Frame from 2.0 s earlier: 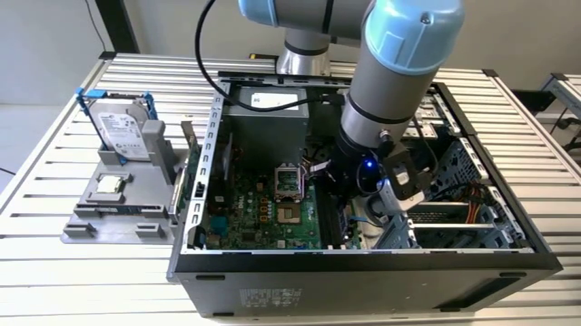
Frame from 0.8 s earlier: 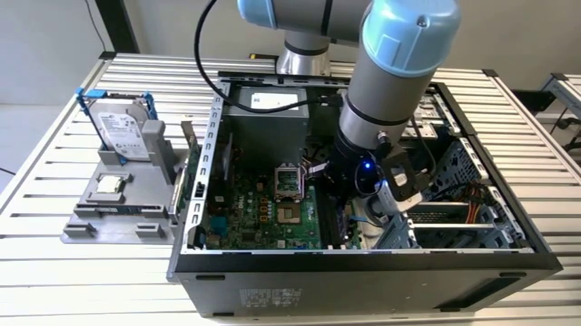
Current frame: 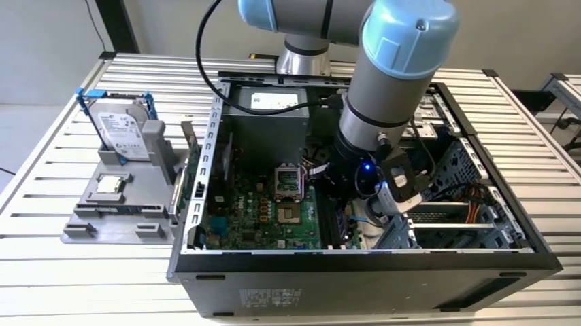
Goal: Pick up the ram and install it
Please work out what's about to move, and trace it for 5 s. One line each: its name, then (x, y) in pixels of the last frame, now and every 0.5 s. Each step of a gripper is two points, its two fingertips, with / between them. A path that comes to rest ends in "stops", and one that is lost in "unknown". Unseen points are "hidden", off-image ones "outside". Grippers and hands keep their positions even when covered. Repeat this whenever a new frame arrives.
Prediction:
black robot gripper: (334, 207)/(342, 207) (334, 208)/(342, 208) (334, 209)/(343, 209) (335, 209)/(343, 209) (335, 210)/(343, 210) (334, 210)/(344, 210) (333, 209)/(346, 209) (332, 207)/(348, 207) (333, 197)/(351, 197) (334, 191)/(352, 191) (335, 189)/(351, 189)

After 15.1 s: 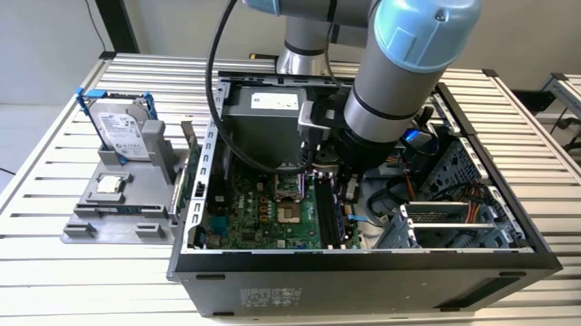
black robot gripper: (344, 203)/(346, 198) (345, 203)/(347, 199) (346, 204)/(348, 199) (347, 205)/(348, 200) (355, 209)/(356, 205) (359, 214)/(360, 209) (354, 216)/(355, 212) (352, 219)/(353, 215) (351, 220)/(352, 215) (352, 217)/(353, 213) (353, 216)/(354, 211)

